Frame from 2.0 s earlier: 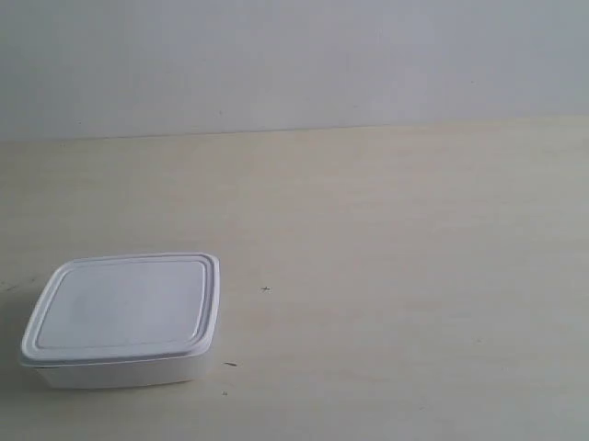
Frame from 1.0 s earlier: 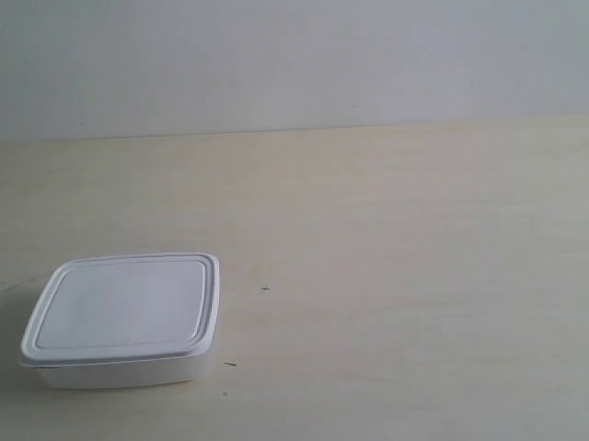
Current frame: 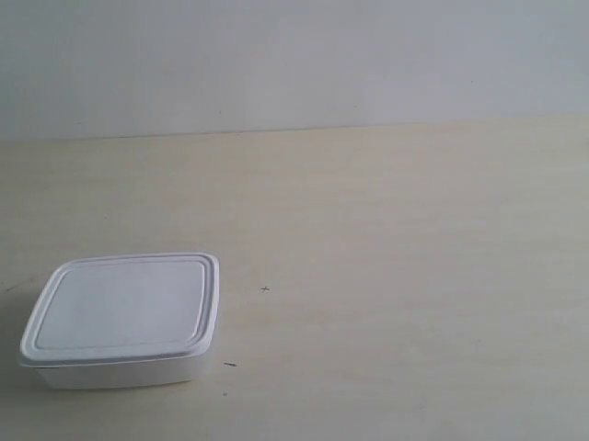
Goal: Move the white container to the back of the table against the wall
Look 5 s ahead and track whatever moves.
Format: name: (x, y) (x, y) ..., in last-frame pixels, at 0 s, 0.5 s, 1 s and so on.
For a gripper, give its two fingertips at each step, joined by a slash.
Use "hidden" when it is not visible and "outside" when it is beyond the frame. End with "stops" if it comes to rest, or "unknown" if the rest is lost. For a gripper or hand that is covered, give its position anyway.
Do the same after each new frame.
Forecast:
white lidded container: (122, 320) (122, 320) (122, 320) (122, 320) (122, 320) (122, 320) (122, 320) (125, 315) (134, 297) (144, 277) (154, 261)
robot's left gripper: outside outside outside outside outside/(0, 413) (32, 406)/(32, 406) (46, 398)/(47, 398) (54, 382)/(55, 381) (62, 358)/(63, 358) (74, 338)/(75, 337) (91, 310)/(91, 310)
robot's right gripper: outside (546, 101)/(546, 101) (347, 136)/(347, 136) (210, 263)/(211, 263) (166, 349)/(167, 349) (168, 382)/(168, 382) (170, 396)/(170, 396) (166, 381)/(166, 380) (178, 355)/(178, 355) (200, 321)/(200, 321) (209, 311)/(210, 311)

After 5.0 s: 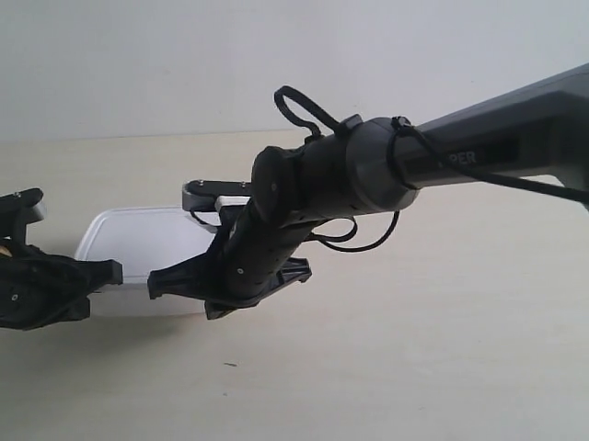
white lidded container: (154, 261) (165, 244) (171, 234) (177, 225) (186, 214) (196, 199) (201, 194) (208, 181) (211, 176) (218, 164) (224, 157)
robot's left gripper: (91, 310)/(91, 310) (97, 279)/(98, 279) (107, 279)/(108, 279) (115, 256)/(116, 256) (127, 242)/(127, 242) (152, 232)/(152, 232) (170, 227)/(171, 227) (178, 204)/(178, 204) (183, 206)/(184, 206) (194, 192)/(194, 192) (204, 176)/(204, 176)
robot's right gripper: (209, 311)/(210, 311) (235, 283)/(235, 283) (233, 279)/(233, 279) (223, 263)/(223, 263) (241, 250)/(241, 250) (245, 225)/(246, 225) (240, 221)/(241, 221) (254, 198)/(254, 198) (251, 199)/(251, 199) (255, 187)/(255, 187) (260, 174)/(261, 174)

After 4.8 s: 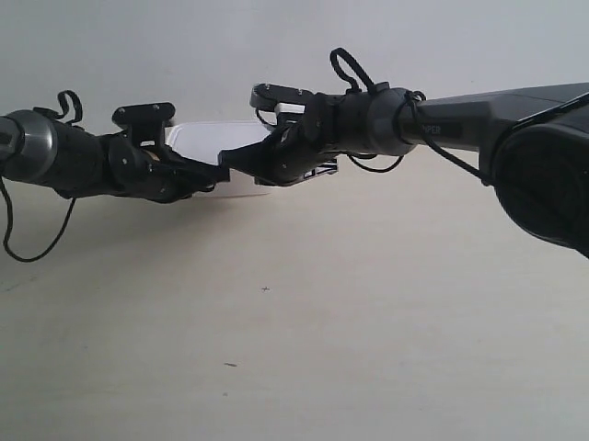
white lidded container: (222, 159) (226, 153) (229, 151) (232, 146) (234, 141) (237, 137) stops
robot's left gripper: (200, 185)/(200, 185) (206, 177)/(207, 177) (210, 176)/(210, 176) (226, 171)/(226, 171) (248, 174)/(248, 174) (252, 165)/(253, 165) (244, 169)/(245, 169) (241, 169)/(241, 169) (225, 149)/(225, 149) (116, 149)/(117, 149) (36, 179)/(37, 179)
robot's right gripper: (258, 180)/(259, 180) (260, 167)/(261, 167) (265, 156)/(265, 156) (281, 164)/(282, 164) (322, 155)/(322, 155) (323, 154)/(323, 154) (323, 154)/(323, 154) (323, 154)/(323, 154) (325, 160)/(325, 160) (336, 168)/(336, 168) (415, 163)/(415, 163)

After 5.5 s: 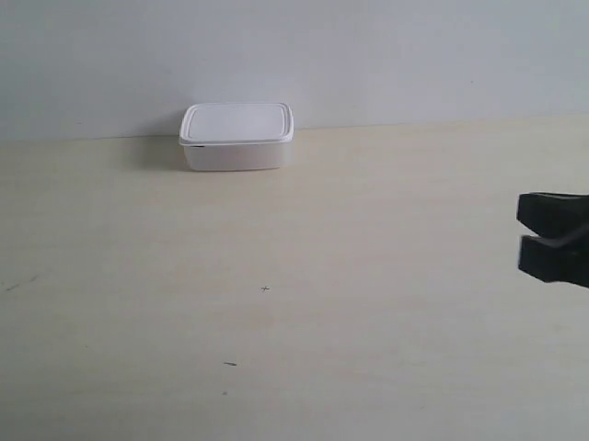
robot's right gripper: (522, 212)/(523, 212) outside outside outside outside outside outside outside outside stops

